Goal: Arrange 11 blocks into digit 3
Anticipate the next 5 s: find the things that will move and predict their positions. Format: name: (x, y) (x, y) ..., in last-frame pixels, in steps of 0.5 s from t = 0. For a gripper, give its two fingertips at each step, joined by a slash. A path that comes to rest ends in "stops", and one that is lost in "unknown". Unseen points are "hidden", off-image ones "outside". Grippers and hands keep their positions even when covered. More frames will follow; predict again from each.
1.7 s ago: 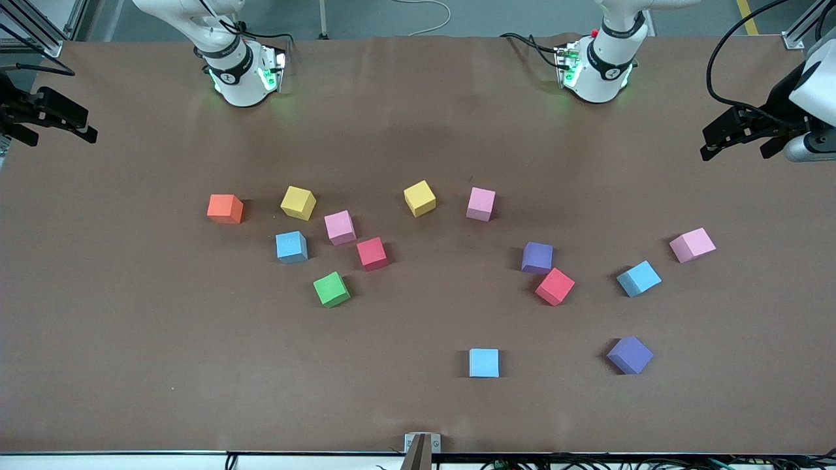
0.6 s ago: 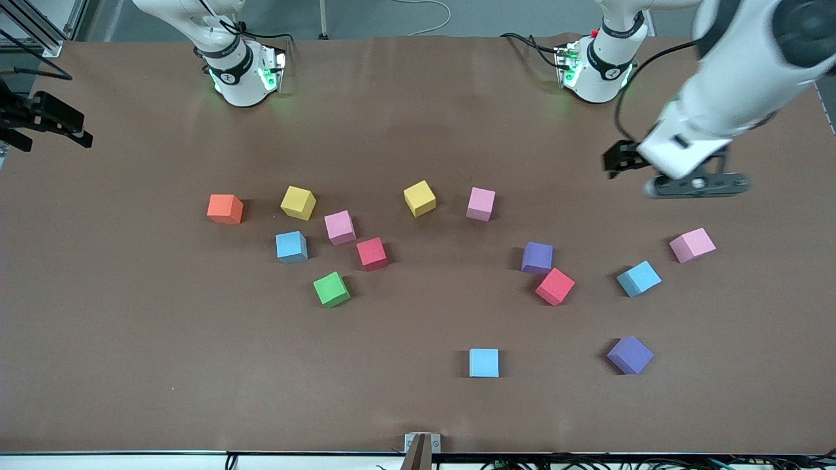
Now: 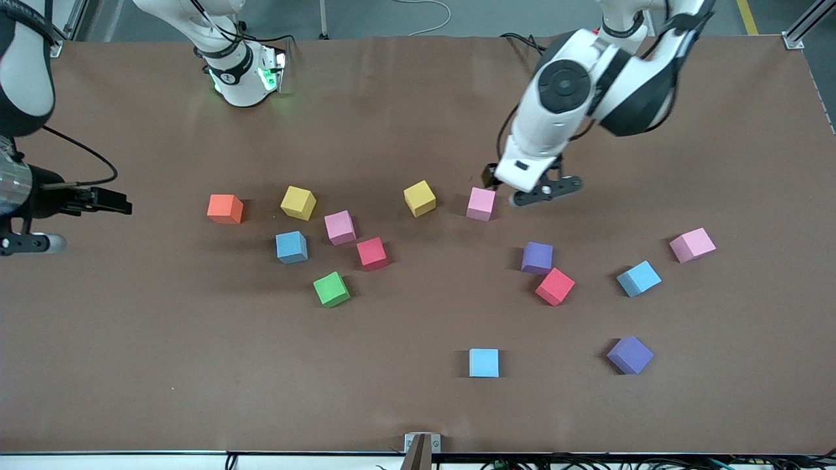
robot's left gripper: (493, 187)/(532, 176) (430, 192)/(459, 174) (412, 201)/(436, 180) (409, 202)/(434, 182) (407, 204)/(430, 186) (409, 203)/(426, 192) (412, 195)/(431, 190) (420, 178)/(441, 177) (424, 174)/(443, 176) (413, 169)/(432, 169) (410, 170)/(428, 170)
robot's right gripper: (82, 210)/(129, 209) (143, 221)/(183, 232) (236, 221)/(270, 241) (298, 220)/(321, 249) (350, 233)/(367, 264) (355, 236)/(370, 265) (356, 240)/(369, 270) (358, 240)/(370, 269) (361, 239)/(373, 267) (365, 244)/(373, 264) (361, 243)/(366, 262)

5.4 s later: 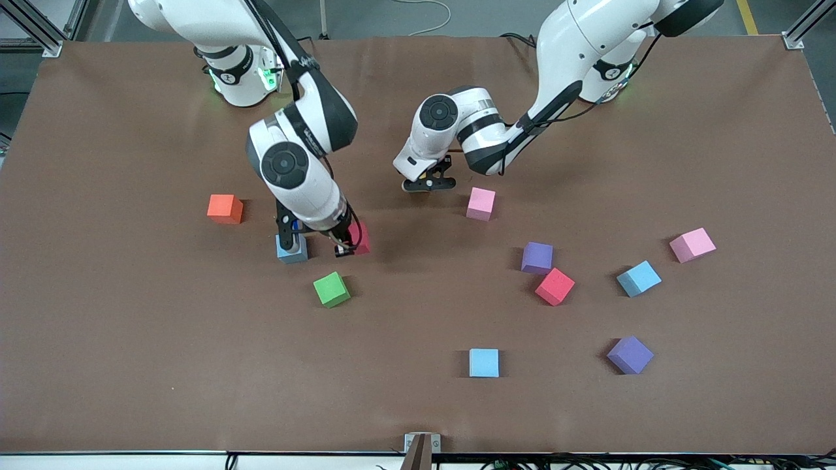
red block: (355, 238) (347, 204) (326, 197) (341, 187) (356, 184) (371, 182) (386, 179) (391, 178) (395, 179) stops
robot's left gripper: (409, 174)/(427, 173) (411, 178)/(430, 176) (407, 180)/(436, 177) (401, 186)/(433, 178) (439, 218)/(463, 196) (472, 224)/(479, 192) (488, 214)/(494, 182) (486, 215)/(491, 184) (481, 214)/(486, 184) (481, 210)/(484, 192) (475, 206)/(473, 189)
robot's right gripper: (349, 229)/(352, 249) (343, 190)/(345, 210) (317, 186)/(316, 206) (335, 176)/(334, 195) (363, 164)/(364, 182) (373, 169)/(374, 186) (381, 167)/(382, 184) (386, 169)/(387, 183) (390, 170)/(391, 184) stops

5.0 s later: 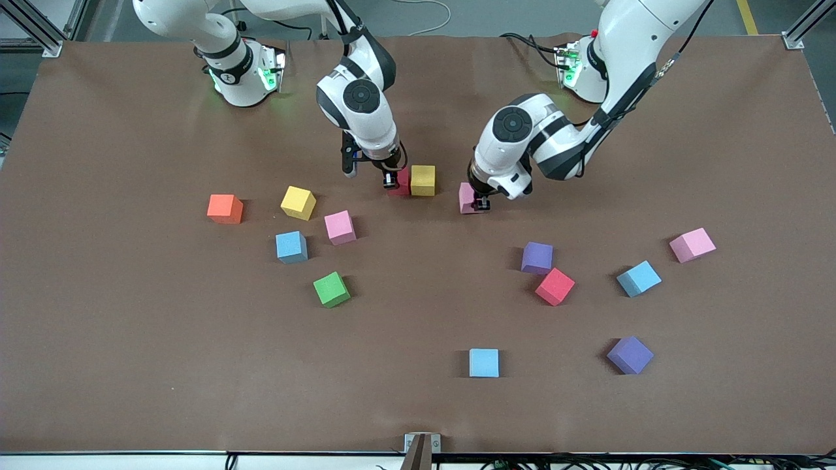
pink block: (472, 197) (464, 190) (458, 183) (454, 180) (452, 179) stops
robot's left gripper: (475, 206)/(474, 189) (467, 199)/(465, 181) (458, 190)/(458, 173) (457, 188)/(456, 171) (453, 186)/(452, 169) (450, 186)/(450, 169) stops
robot's right gripper: (394, 172)/(395, 186) (395, 172)/(395, 186) (395, 172)/(396, 187) (394, 164)/(395, 192) (391, 162)/(392, 191) (386, 151)/(388, 182) (356, 172)/(357, 204) (314, 212)/(317, 244) (320, 216)/(327, 246) (326, 213)/(335, 242) (334, 220)/(340, 239)

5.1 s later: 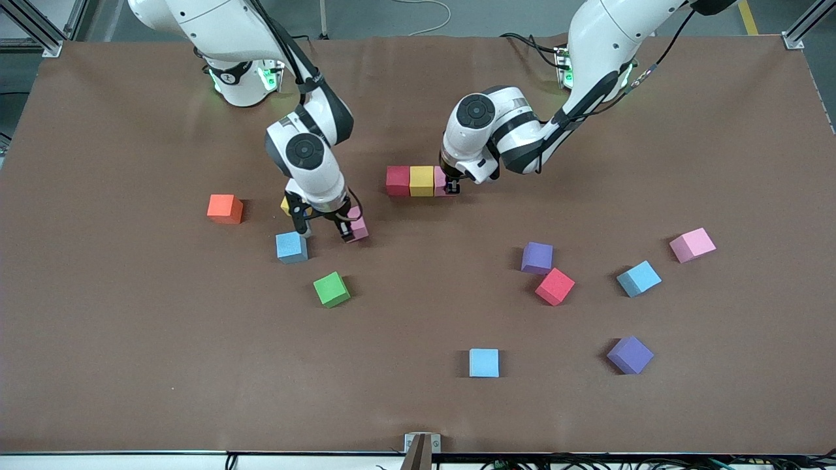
pink block: (353, 225) (379, 215) (379, 213) hidden hidden hidden hidden hidden hidden hidden hidden
robot's left gripper: (447, 189)/(447, 172) (446, 198)/(444, 168) (447, 203)/(446, 172) (452, 203)/(450, 171) (493, 247)/(496, 211) (527, 293)/(542, 259) (538, 315)/(562, 288) (552, 309)/(571, 279) (551, 305)/(568, 274) (550, 302)/(564, 277) (556, 307)/(566, 288)
robot's right gripper: (341, 218)/(348, 236) (366, 213)/(381, 225) (365, 214)/(386, 218) (374, 218)/(395, 220) (378, 218)/(399, 219) (385, 218)/(404, 218) (385, 217)/(404, 217) (385, 214)/(404, 214) stops

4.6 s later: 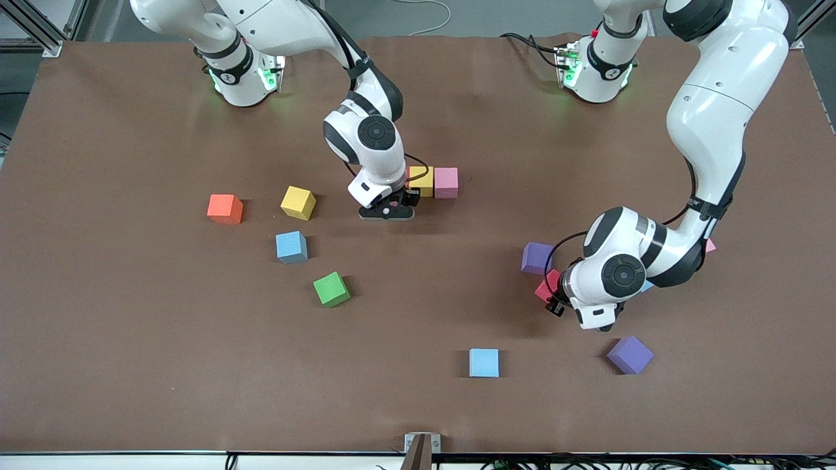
red block: (554, 286) (563, 297) (589, 270) (610, 246) (611, 237) stops
robot's left gripper: (551, 301)/(563, 279) (562, 311)/(572, 292) (592, 296)/(607, 277) (612, 257)/(632, 239) (607, 248)/(628, 230) stops
robot's right gripper: (385, 209)/(404, 209) (384, 208)/(403, 209) (385, 209)/(404, 209) (386, 208)/(405, 208) (388, 207)/(407, 208) (381, 206)/(413, 206) (380, 207)/(413, 206) (376, 204)/(409, 203) (376, 204)/(409, 202) (371, 208)/(406, 209) (309, 228)/(345, 237)

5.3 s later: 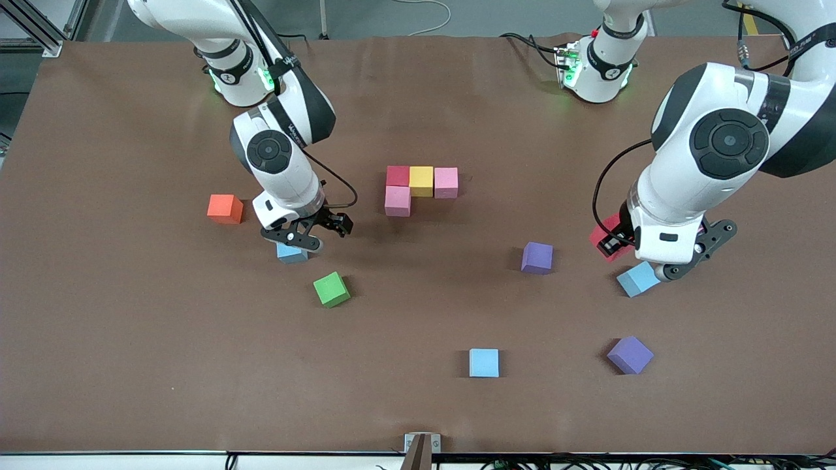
light blue block: (291, 247) (291, 247) (292, 247) (300, 247) (309, 247) (336, 246) (369, 243) (380, 238) (391, 233) (395, 229) (396, 226)
robot's right gripper: (307, 225)/(341, 234) (286, 237)/(319, 241) (268, 247)/(303, 245) (271, 251)/(305, 248) (282, 252)/(303, 250) (323, 247)/(344, 245) (368, 247)/(389, 246) (384, 235)/(404, 234) (380, 231)/(400, 231) stops

